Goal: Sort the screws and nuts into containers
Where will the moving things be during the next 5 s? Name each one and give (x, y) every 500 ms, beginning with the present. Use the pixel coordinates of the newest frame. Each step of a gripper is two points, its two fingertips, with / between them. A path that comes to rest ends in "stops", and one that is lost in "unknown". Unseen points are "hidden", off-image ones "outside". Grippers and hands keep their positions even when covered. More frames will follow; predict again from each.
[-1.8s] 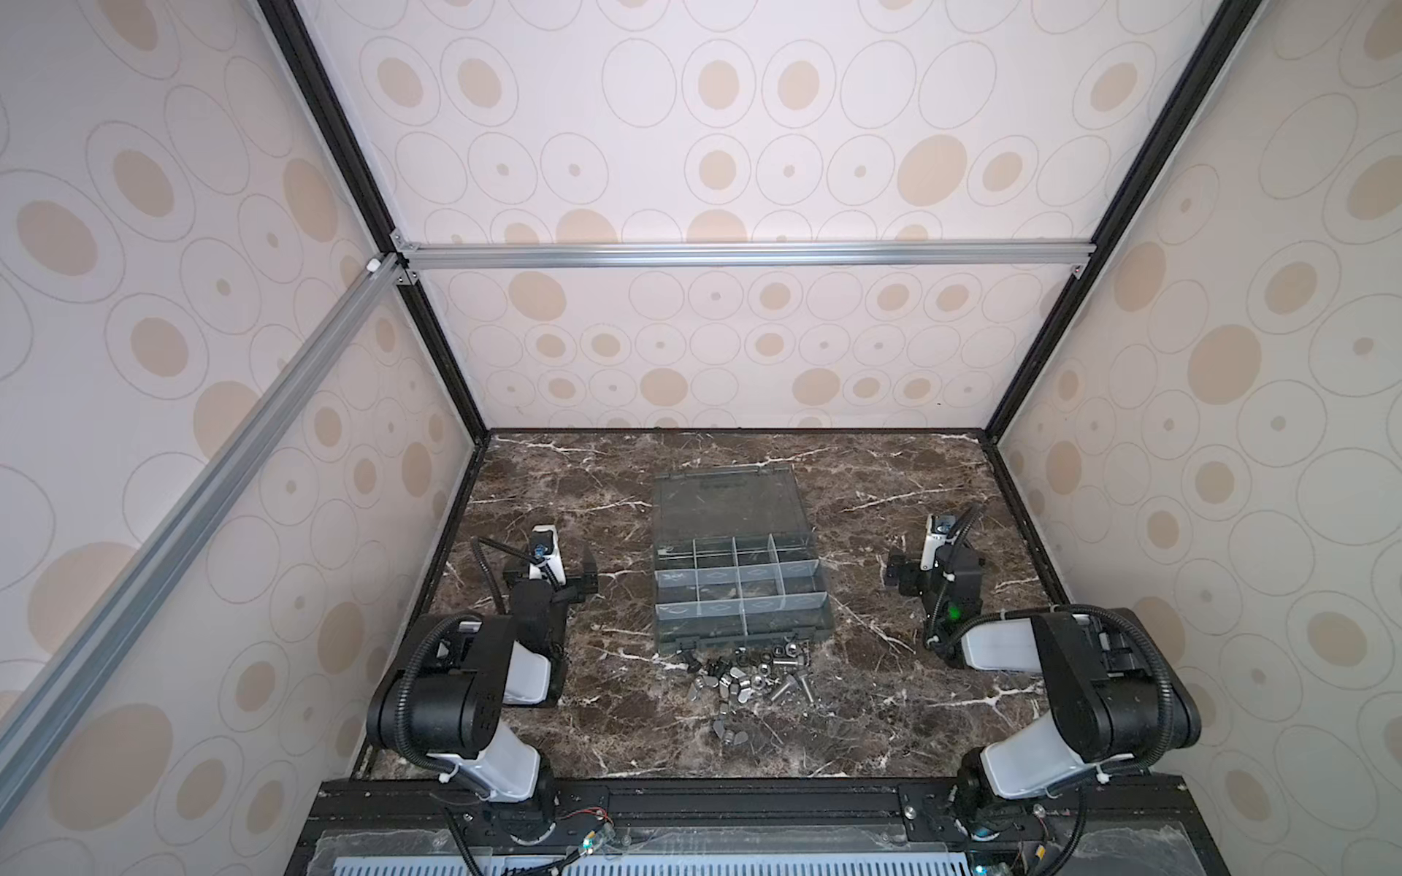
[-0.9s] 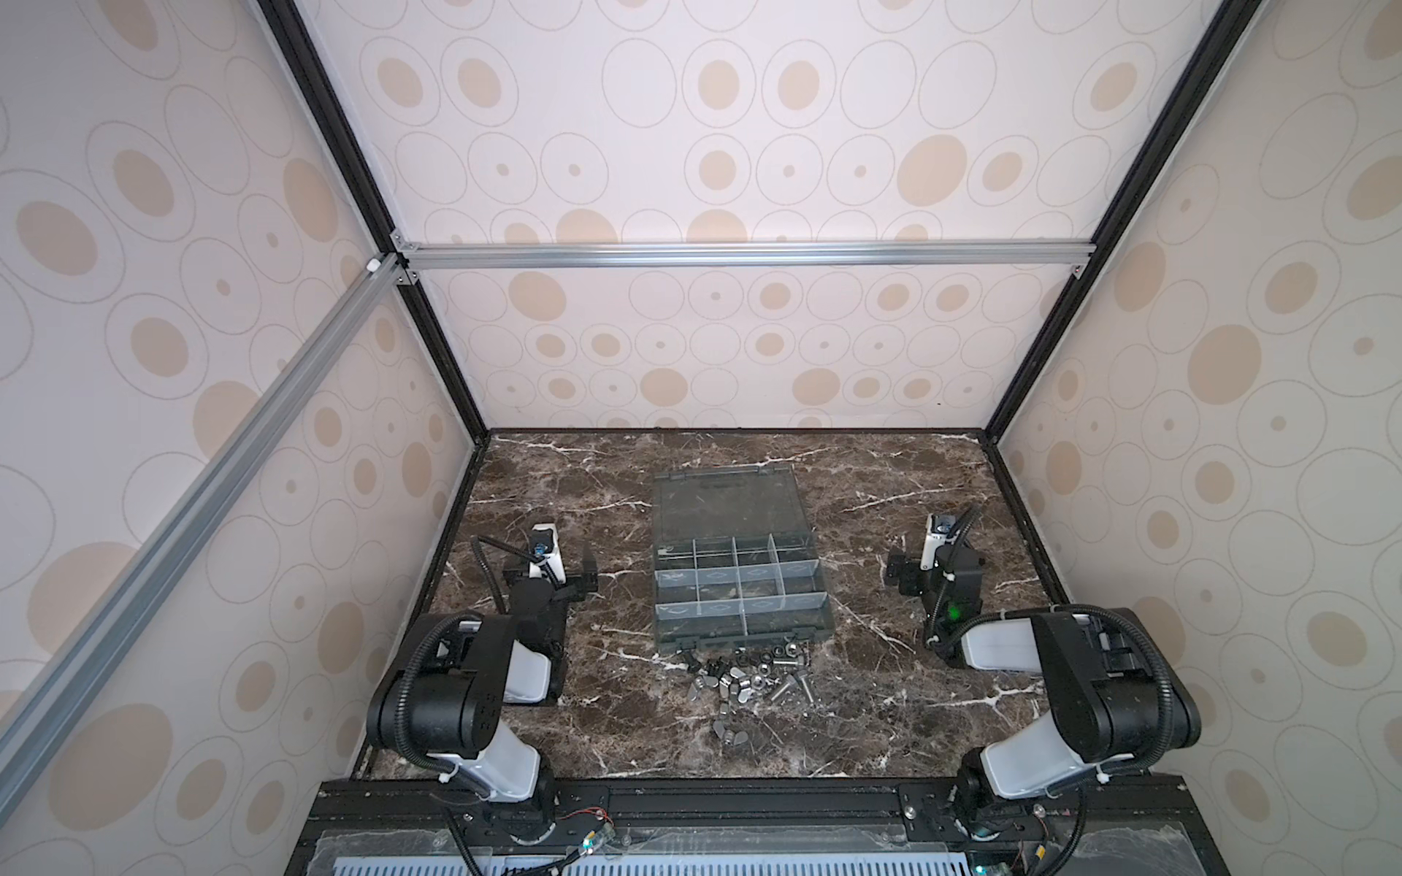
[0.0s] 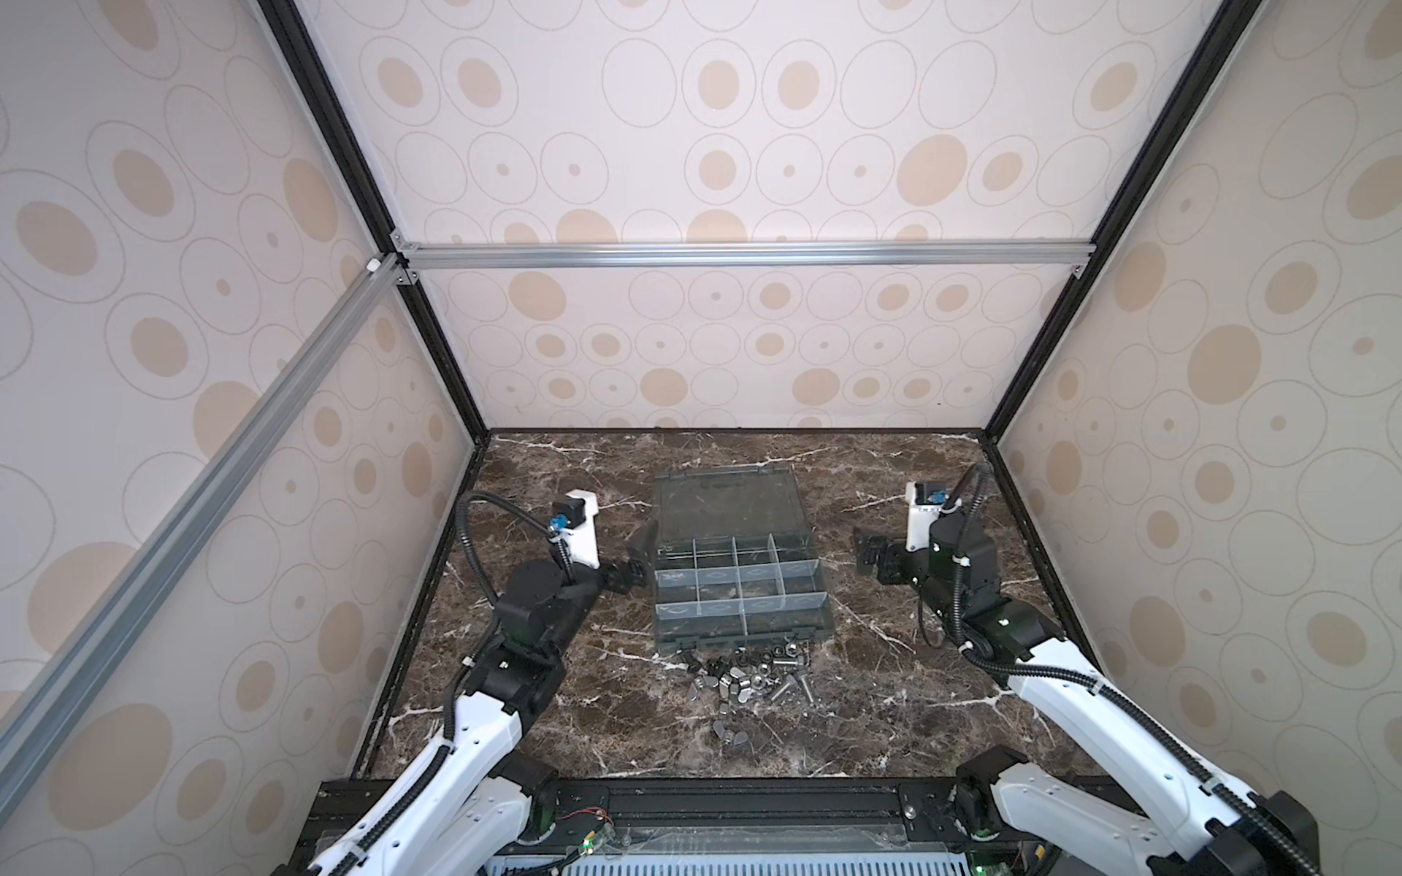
robot's left gripper: (608, 517)/(658, 528) (665, 644)/(699, 652) (687, 678)/(720, 688) (685, 666)/(718, 668) (684, 669)/(717, 665) (685, 666)/(715, 660) (681, 669)/(708, 663) (675, 672)/(699, 666) (672, 670)/(695, 665) (684, 666)/(697, 664) (684, 666)/(695, 665)
robot's right gripper: (853, 535)/(908, 532) (798, 657)/(849, 638) (807, 672)/(860, 658) (821, 681)/(874, 668) (816, 682)/(868, 668) (812, 684)/(864, 669) (808, 680)/(860, 664) (807, 678)/(859, 662) (810, 678)/(862, 662) (815, 674)/(867, 659) (835, 671)/(888, 659)

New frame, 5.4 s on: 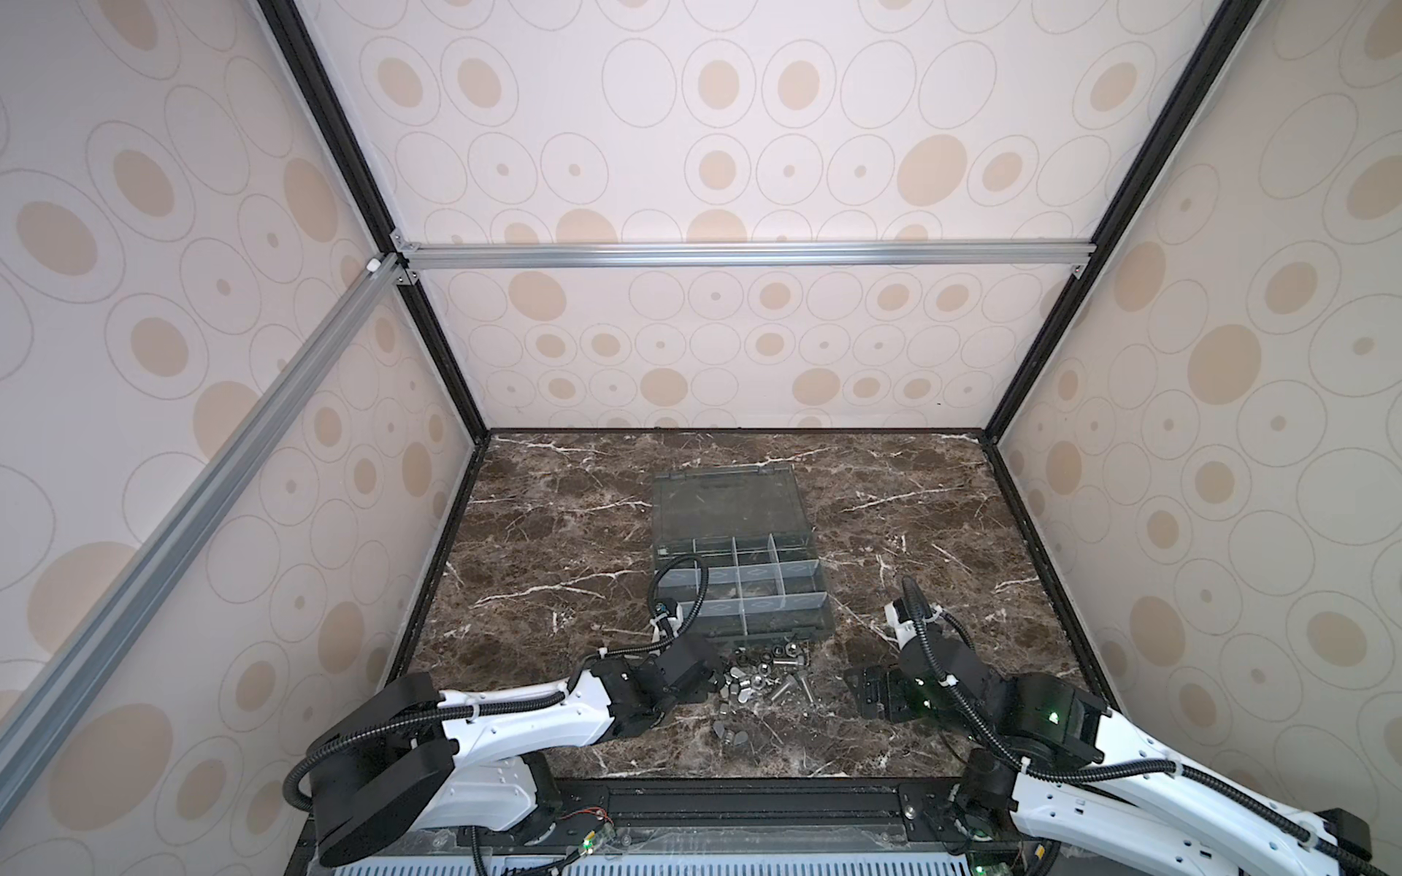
black bolt: (721, 681) (720, 670) (723, 646) hidden (719, 624) (719, 624) (719, 624) (719, 624) (719, 624) (719, 624) hidden
robot's left gripper: (686, 666)/(696, 664) (698, 655)/(708, 654) (706, 619)/(717, 618) (694, 615)/(733, 611) (684, 617)/(736, 611) (669, 623)/(719, 613) (655, 634)/(703, 622) (649, 637)/(696, 623) stops
robot's right gripper: (847, 675)/(902, 665) (853, 674)/(909, 667) (854, 671)/(910, 667) (855, 671)/(911, 668) (857, 669)/(912, 667) (857, 670)/(913, 668) (838, 673)/(892, 671) (787, 678)/(838, 668) (742, 675)/(779, 657) (727, 674)/(748, 659) (719, 670)/(733, 658)

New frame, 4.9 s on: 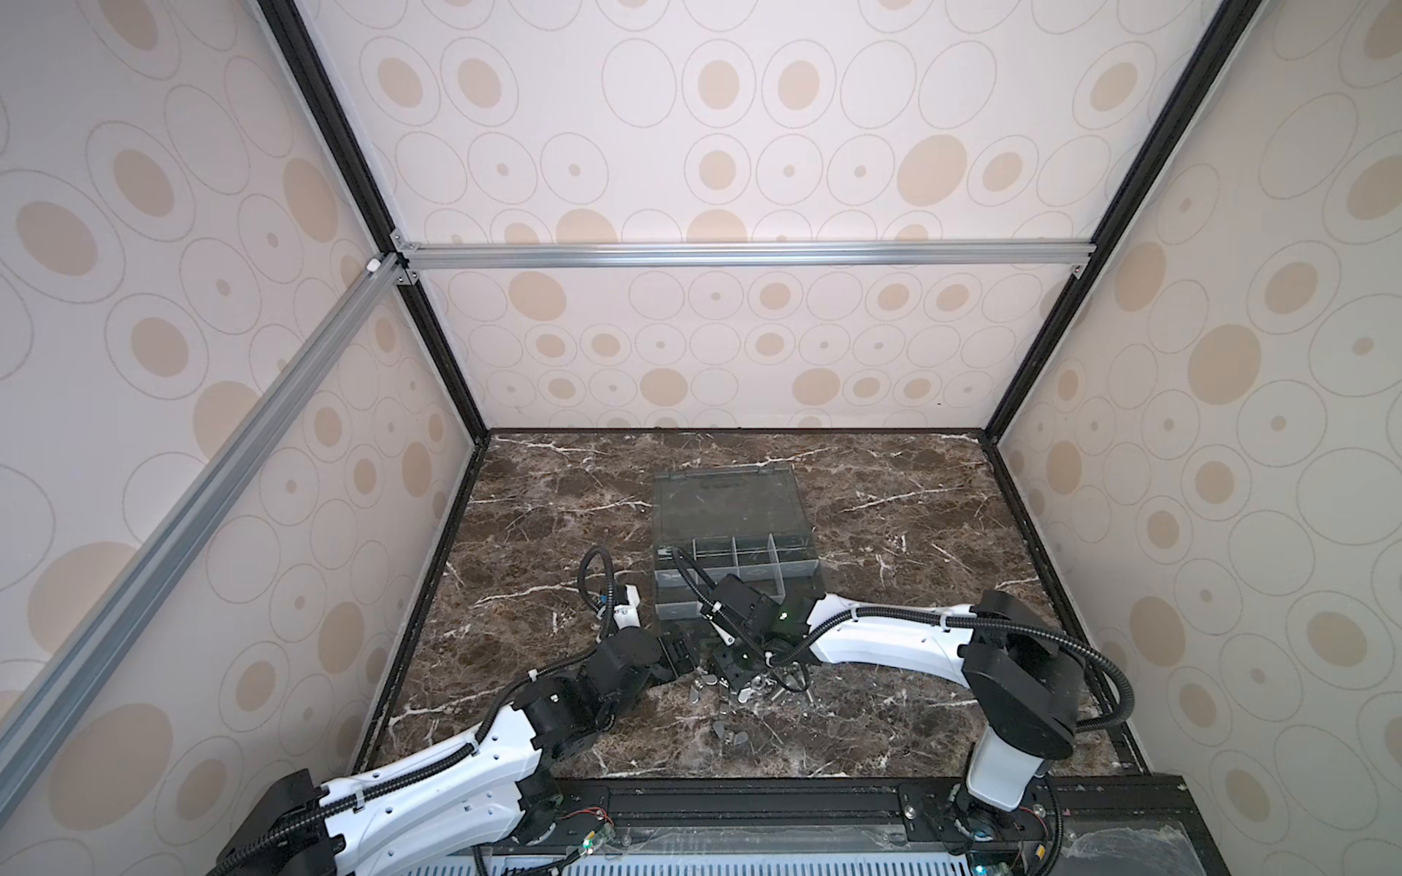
robot's left gripper: (653, 644)/(696, 626) (652, 646)/(694, 628) (652, 647)/(694, 628) (652, 646)/(694, 628) (652, 646)/(694, 628) (652, 648)/(694, 631) (654, 649)/(695, 632) (657, 650)/(696, 633) (660, 652)/(698, 636) (664, 659)/(702, 645) (677, 657)/(718, 647)
robot's right gripper: (719, 670)/(735, 658) (716, 664)/(728, 655) (717, 661)/(722, 658) (717, 661)/(720, 659) (725, 659)/(727, 658) (720, 625)/(721, 624) (723, 611)/(725, 610) (719, 613)/(729, 606) (725, 609)/(736, 602) (740, 616)/(751, 610) (763, 627)/(774, 621)

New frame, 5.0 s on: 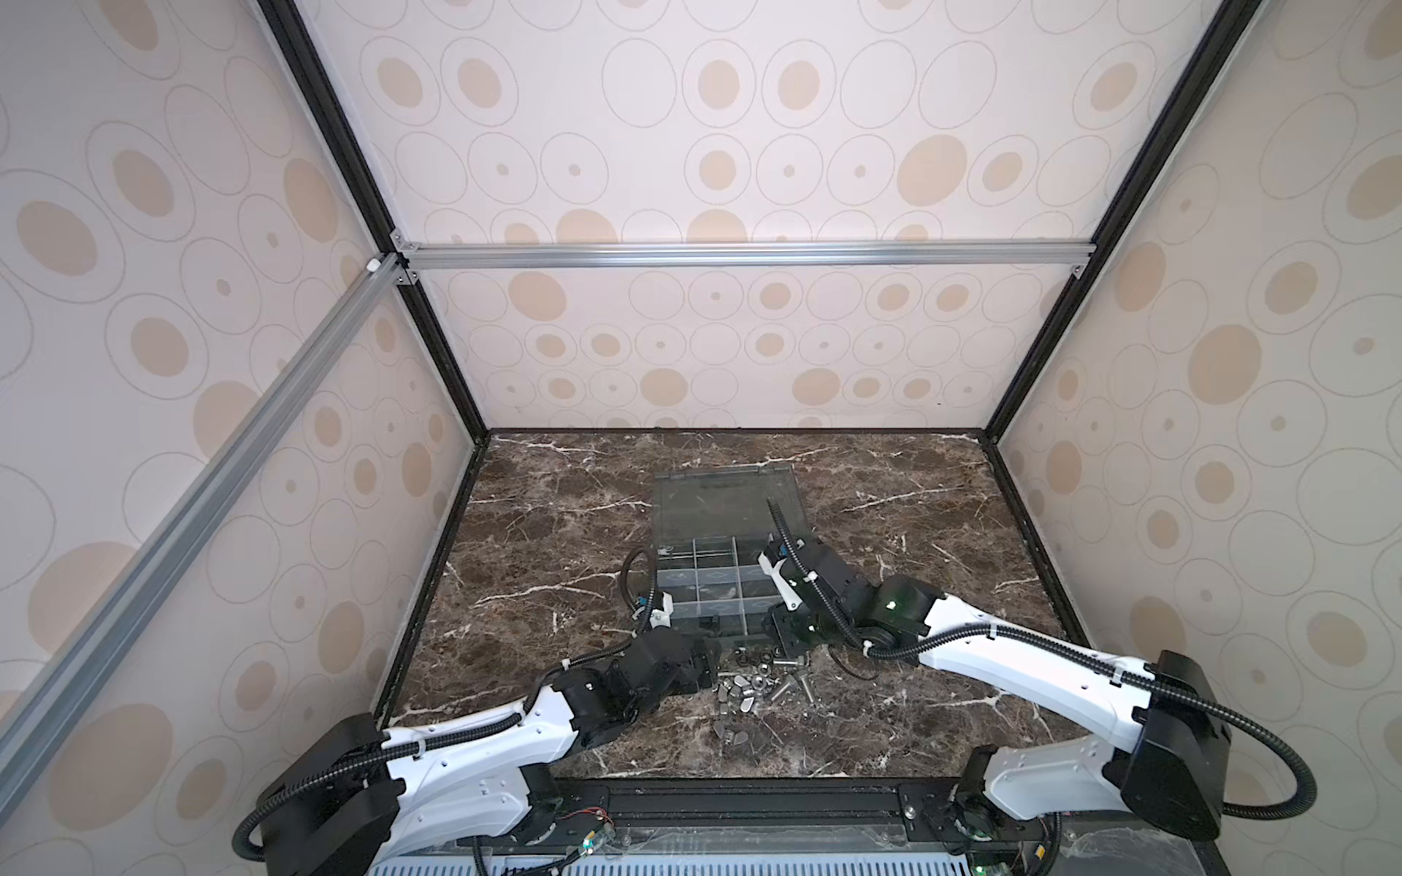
robot's left gripper: (678, 657)/(719, 648) (685, 661)/(725, 656) (689, 664)/(730, 664) (696, 661)/(732, 665) (700, 665)/(723, 668) (706, 666)/(716, 668) (709, 670)/(713, 670) (708, 669)/(712, 670) (711, 655)/(714, 656) (725, 623)/(729, 623) (714, 608)/(739, 612)
robot's right gripper: (765, 628)/(776, 622) (796, 631)/(808, 626) (815, 640)/(827, 635) (817, 642)/(830, 639) (819, 644)/(831, 640) (832, 644)/(845, 641) (837, 645)/(851, 642) (843, 647)/(857, 644) stops

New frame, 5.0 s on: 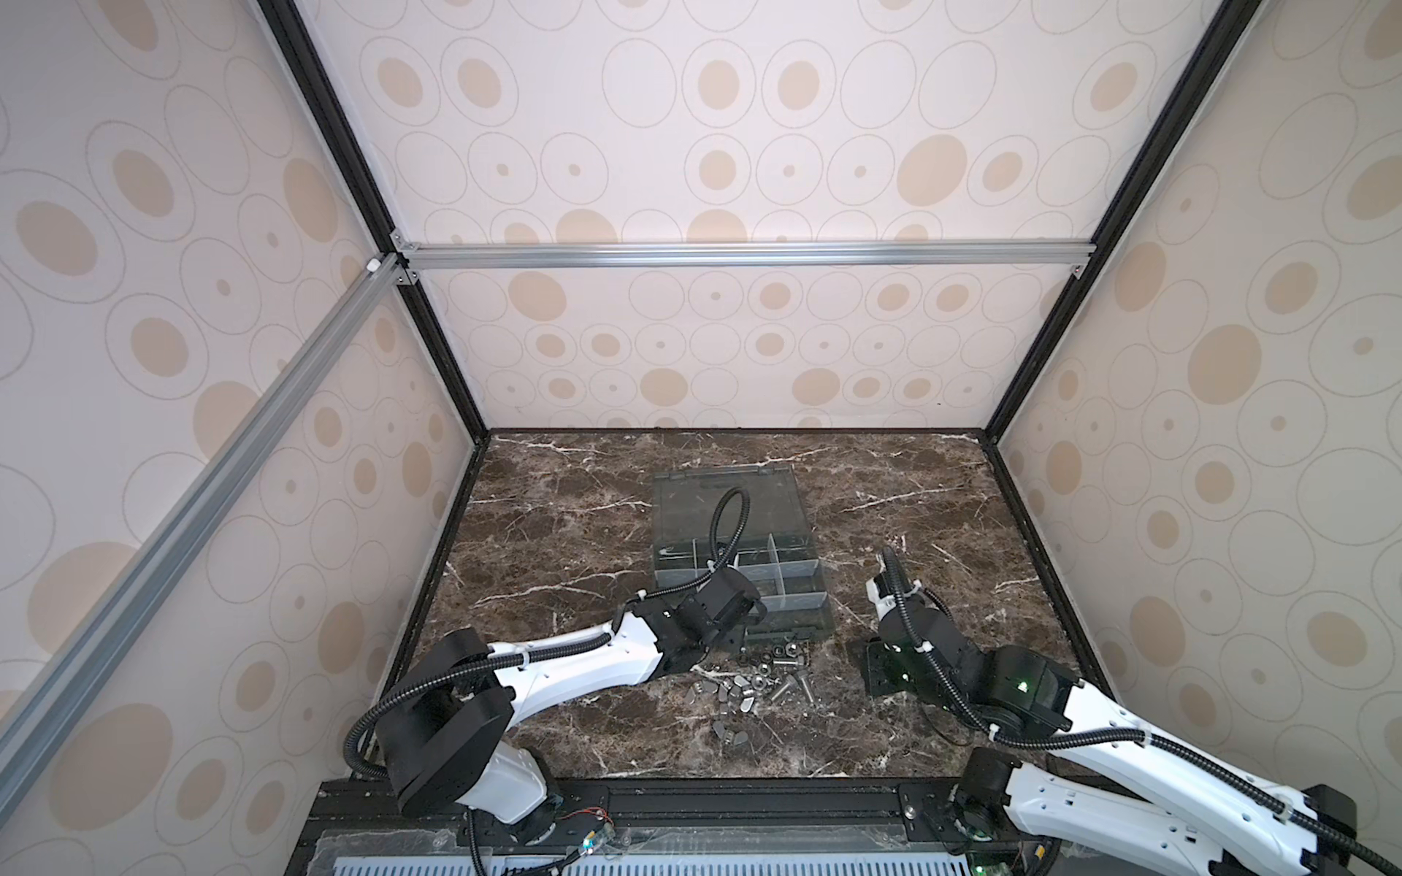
robot's left gripper: (714, 607)/(740, 612) (694, 620)/(724, 623) (691, 622)/(721, 623) (686, 627)/(715, 627) (681, 629)/(710, 628) (677, 633)/(705, 631) (667, 641)/(695, 638) stops
robot's right gripper: (851, 646)/(866, 644) (851, 647)/(866, 644) (850, 647)/(865, 644) (850, 648)/(866, 645) (849, 649)/(864, 646) (842, 656)/(857, 653) (829, 664)/(843, 661) (823, 680)/(838, 677) (813, 692)/(828, 688) (807, 704)/(820, 699) (809, 700)/(816, 698)

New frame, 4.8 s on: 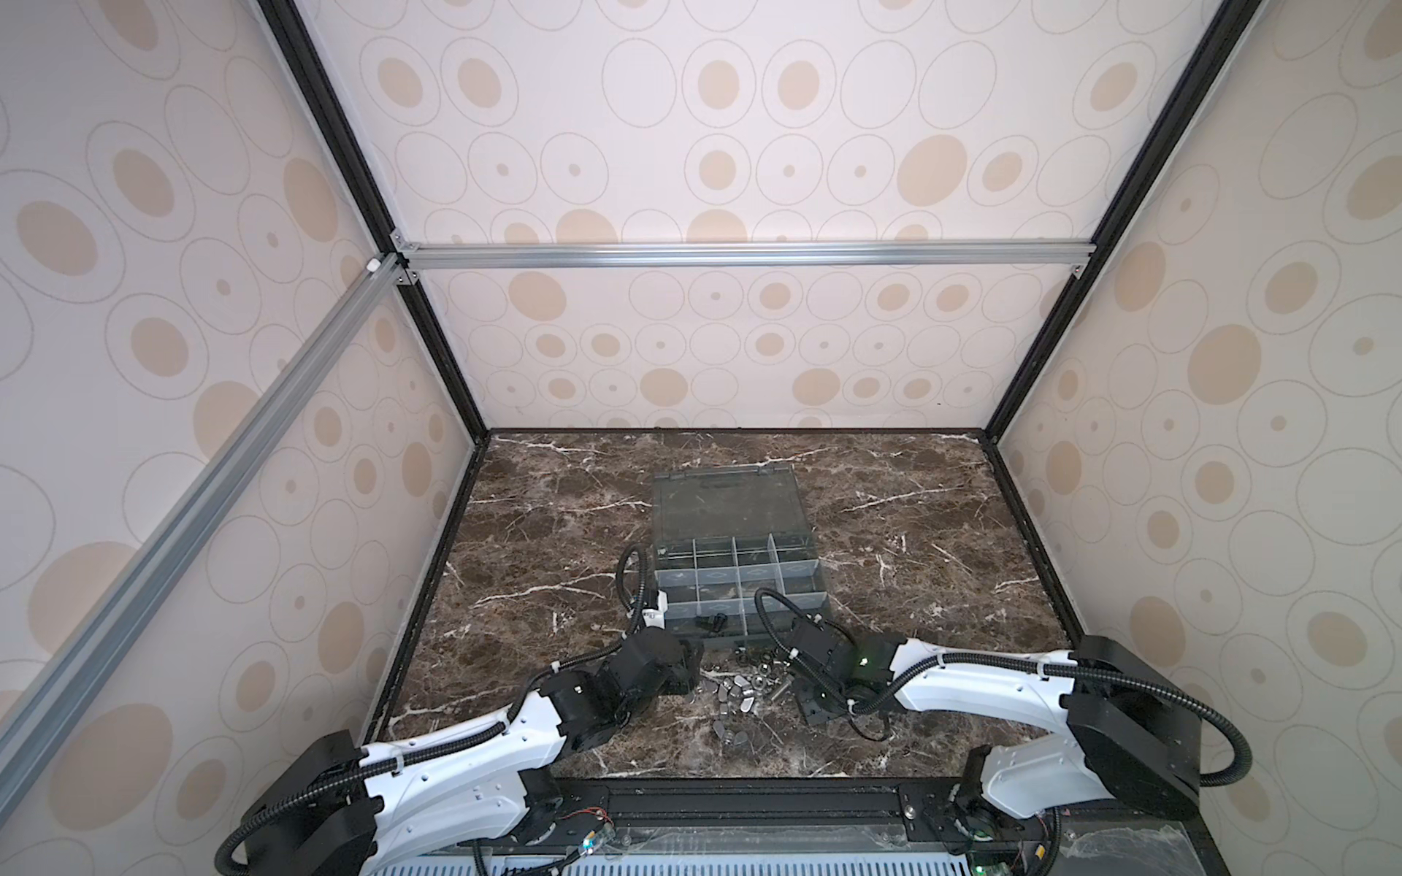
robot's left gripper: (673, 649)/(701, 646) (673, 647)/(701, 643) (672, 648)/(701, 644) (672, 646)/(701, 642) (669, 650)/(697, 644) (669, 649)/(697, 644) (668, 651)/(696, 646) (668, 652)/(697, 646) (685, 657)/(715, 654) (757, 662)/(787, 668) (782, 680)/(813, 693)
robot's right gripper: (808, 701)/(817, 698) (812, 704)/(818, 702) (845, 675)/(852, 673) (775, 634)/(782, 632) (773, 634)/(780, 632) (769, 628)/(785, 623) (769, 625)/(785, 621) (772, 626)/(787, 622) (800, 634)/(816, 630) (849, 646)/(866, 645) (865, 656)/(882, 655)

